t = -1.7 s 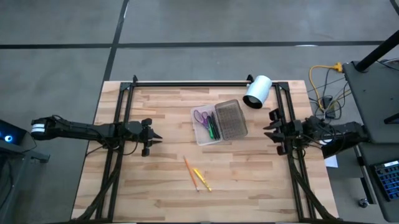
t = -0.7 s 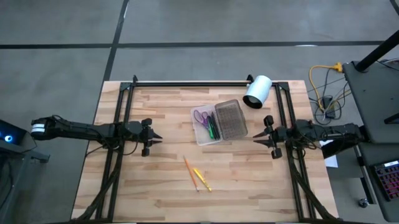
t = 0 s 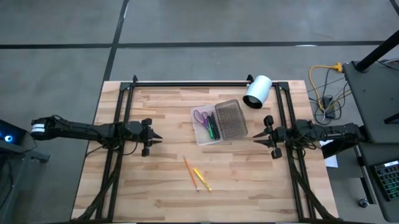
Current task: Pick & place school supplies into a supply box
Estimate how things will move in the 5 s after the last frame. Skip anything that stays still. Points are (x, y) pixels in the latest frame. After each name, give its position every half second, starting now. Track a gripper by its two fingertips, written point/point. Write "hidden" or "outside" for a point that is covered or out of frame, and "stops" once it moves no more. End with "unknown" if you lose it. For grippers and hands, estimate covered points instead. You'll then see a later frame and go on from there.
robot's left gripper: (162, 138)/(162, 141) (167, 133)/(167, 135) (169, 134)/(169, 136) (166, 139)/(165, 142) (166, 150)/(165, 152) (176, 152)/(175, 155) (184, 158)/(182, 160) (185, 159)/(183, 161) (186, 163)/(184, 165) (193, 170)/(191, 173) (198, 172)/(196, 174)

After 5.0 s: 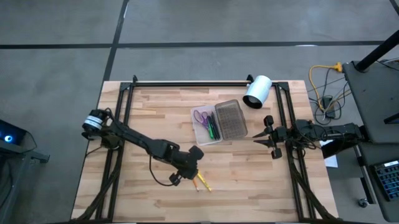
robot's left gripper: (198, 172)/(196, 174) (199, 173)/(197, 176) (202, 174)/(200, 177) (205, 177)/(203, 179) (204, 180)/(203, 182) (204, 178)/(202, 180) (203, 179)/(202, 179) (204, 176)/(204, 176) (206, 173)/(206, 173) (207, 161)/(207, 161) (206, 140)/(206, 140)

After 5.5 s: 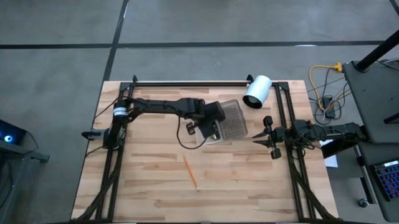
robot's left gripper: (211, 126)/(211, 126) (214, 127)/(213, 127) (217, 124)/(216, 125) (217, 124)/(216, 125) (215, 123)/(214, 123) (217, 122)/(213, 124) (219, 133)/(215, 135) (219, 154)/(215, 156) (212, 172)/(208, 174) (200, 179)/(196, 182) (198, 188)/(194, 190)

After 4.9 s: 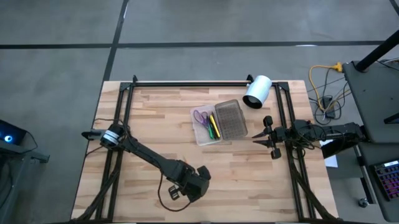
robot's left gripper: (197, 187)/(193, 189) (201, 190)/(196, 192) (201, 190)/(197, 192) (200, 186)/(196, 188) (201, 189)/(197, 191) (198, 191)/(198, 191) (198, 191)/(198, 191) (198, 187)/(198, 187) (202, 183)/(202, 183) (206, 167)/(206, 167) (209, 148)/(209, 148)

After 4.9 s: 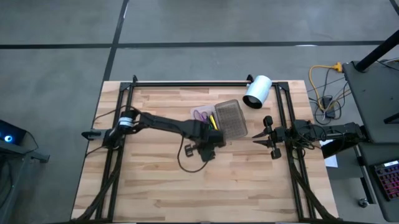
robot's left gripper: (209, 151)/(208, 151) (209, 139)/(209, 139) (209, 135)/(209, 135) (210, 133)/(209, 133) (211, 138)/(209, 138) (213, 158)/(212, 158) (221, 144)/(219, 144) (235, 140)/(234, 141) (239, 140)/(239, 141) (238, 136)/(238, 137) (235, 137)/(235, 139)

